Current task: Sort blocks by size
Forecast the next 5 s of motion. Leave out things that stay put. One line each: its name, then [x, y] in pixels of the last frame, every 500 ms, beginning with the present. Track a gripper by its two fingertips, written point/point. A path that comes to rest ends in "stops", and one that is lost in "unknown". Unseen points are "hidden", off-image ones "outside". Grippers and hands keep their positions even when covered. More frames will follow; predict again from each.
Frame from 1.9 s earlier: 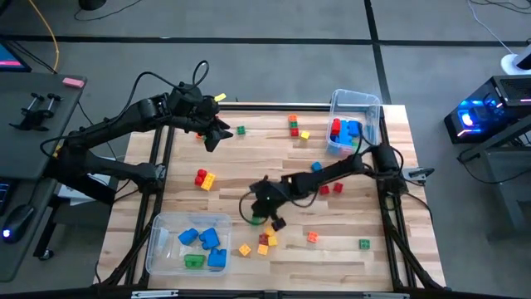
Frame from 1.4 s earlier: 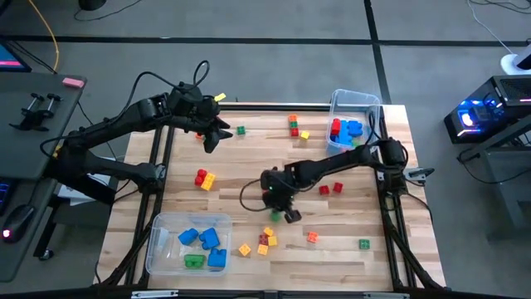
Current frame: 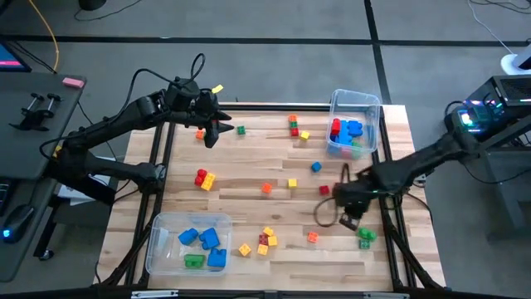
large green block: [367, 234] [367, 234] hidden hidden hidden hidden hidden hidden [351, 136] stops
robot's left gripper: [231, 119]/[233, 127] [231, 119]/[233, 127] [231, 119]/[233, 127] [231, 119]/[233, 127] [231, 119]/[233, 127] [231, 119]/[234, 127] [228, 127]/[231, 133] [204, 145]/[209, 151] [186, 167]/[194, 169] [194, 171]/[204, 172] [193, 176]/[201, 178]
robot's right gripper: [349, 218]/[349, 218] [358, 233]/[361, 224] [358, 236]/[362, 223] [358, 239]/[362, 226] [359, 234]/[361, 227] [330, 157]/[336, 152] [344, 112]/[351, 110] [340, 113]/[357, 109] [331, 112]/[347, 109] stops

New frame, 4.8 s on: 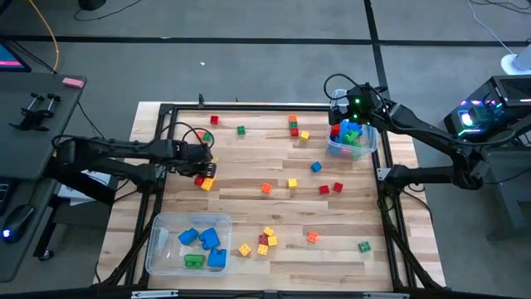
large red block: [201, 177] [197, 179] hidden [268, 124] [277, 130] [277, 131] [276, 131] [291, 133] [338, 124] [346, 128] hidden
robot's left gripper: [197, 174]/[206, 175] [194, 174]/[200, 176] [248, 121]/[251, 123] [279, 124]/[278, 128] [283, 125]/[282, 130] [283, 127]/[282, 132] [283, 122]/[280, 131] [258, 96]/[256, 106] [246, 127]/[245, 133] [244, 131]/[242, 136] [225, 114]/[222, 121]
robot's right gripper: [330, 110]/[346, 107] [329, 111]/[345, 107] [299, 120]/[304, 114] [281, 143]/[284, 131] [277, 143]/[281, 126] [268, 140]/[271, 126] [270, 141]/[271, 134] [287, 139]/[290, 132] [340, 125]/[347, 122] [341, 120]/[353, 116] [308, 134]/[312, 126]

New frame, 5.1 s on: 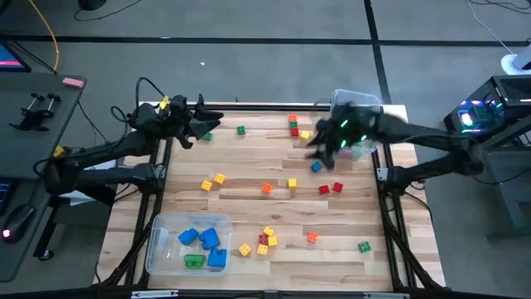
large blue block: [217, 257] [217, 257] [217, 257] [217, 257] [217, 257] [217, 257] [217, 257] [215, 249] [210, 247] [205, 251] [204, 252]
clear plastic bin: [190, 244] [190, 244] [190, 244] [190, 244] [190, 244] [190, 244] [190, 244] [188, 236] stops
robot's left gripper: [224, 116]/[220, 122] [226, 124]/[224, 129] [230, 140]/[228, 145] [230, 144]/[229, 149] [221, 174]/[219, 180] [189, 238]/[194, 244] [181, 238]/[187, 245] [178, 231]/[188, 243] [182, 233]/[191, 245] [187, 233]/[189, 235] [189, 228]/[189, 228]
robot's right gripper: [304, 157]/[306, 147] [295, 188]/[293, 175] [292, 189]/[291, 177] [291, 190]/[290, 178] [299, 182]/[298, 170] [302, 167]/[302, 156] [296, 170]/[297, 159] [288, 177]/[291, 167] [287, 180]/[289, 170] stops

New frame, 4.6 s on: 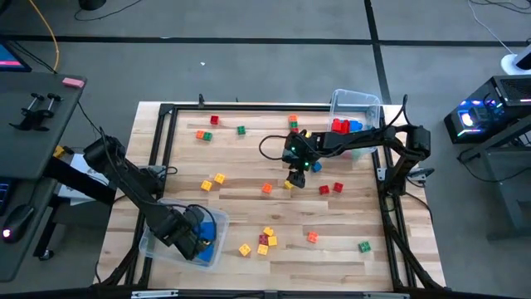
large blue block: hidden hidden hidden hidden hidden hidden [211, 193] [291, 140] [331, 124] [350, 132] [355, 140]
robot's left gripper: [187, 234]/[188, 235] [190, 226]/[190, 227] [188, 230]/[198, 232] [189, 225]/[201, 227] [192, 226]/[197, 227] [186, 214]/[191, 216] [200, 168]/[202, 173] [292, 132]/[294, 137] [335, 111]/[338, 116] [340, 103]/[347, 115] [271, 146]/[268, 162]
robot's right gripper: [286, 180]/[288, 170] [284, 179]/[286, 169] [285, 179]/[286, 169] [284, 179]/[286, 168] [284, 179]/[286, 168] [274, 174]/[275, 163] [278, 152]/[279, 140] [317, 104]/[321, 89] [326, 103]/[330, 87] stops

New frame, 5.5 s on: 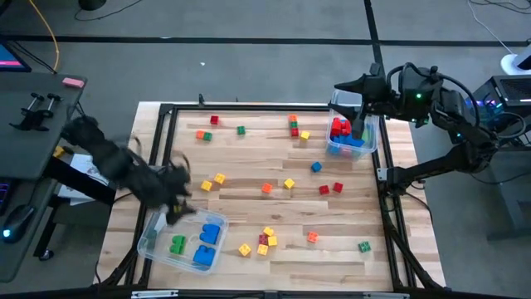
large green block: [178, 244] [178, 244] [178, 244] [178, 244] [179, 243] [180, 243] hidden [230, 170] [279, 153] [329, 136] [338, 135]
robot's left gripper: [192, 196]/[196, 211] [177, 224]/[190, 235] [174, 236]/[189, 244] [175, 240]/[189, 246] [176, 242]/[188, 246] [181, 244]/[182, 245] [191, 226]/[192, 227] [251, 158]/[251, 159] [330, 133]/[330, 134] [345, 113]/[347, 119] [297, 139]/[295, 149]
robot's right gripper: [328, 105]/[334, 88] [328, 104]/[334, 87] [328, 104]/[334, 87] [329, 107]/[335, 90] [329, 107]/[335, 90] [329, 106]/[335, 89] [329, 106]/[335, 89] [328, 100]/[335, 85] [327, 84]/[335, 70] [321, 86]/[330, 72] [321, 89]/[330, 73]

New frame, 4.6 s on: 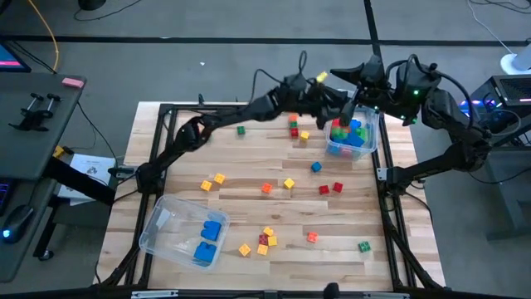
large blue block: [211, 230] [211, 230] [211, 230] [210, 233] [212, 236] [216, 227] [218, 221] [219, 220] [216, 218] [209, 215] [206, 214]
large blue block: [205, 252] [205, 252] [205, 252] [205, 254] [204, 254] [203, 241] [204, 233] [206, 233] [203, 233] [198, 234] [196, 234]
clear plastic bin: [184, 232] [184, 232] [184, 232] [184, 235] [190, 232] [193, 220] [192, 215] stops
robot's left gripper: [342, 106]/[345, 113] [280, 154]/[277, 165] [199, 194]/[205, 204] [196, 230]/[207, 234] [205, 227]/[216, 233] [198, 208]/[209, 214] [212, 215]/[217, 225] [222, 228]/[222, 228] [217, 221]/[217, 221] [201, 218]/[201, 218] [200, 219]/[200, 219]
robot's right gripper: [321, 86]/[330, 72] [321, 92]/[330, 76] [324, 103]/[331, 87] [325, 102]/[332, 86] [325, 99]/[333, 84] [327, 93]/[336, 78] stops

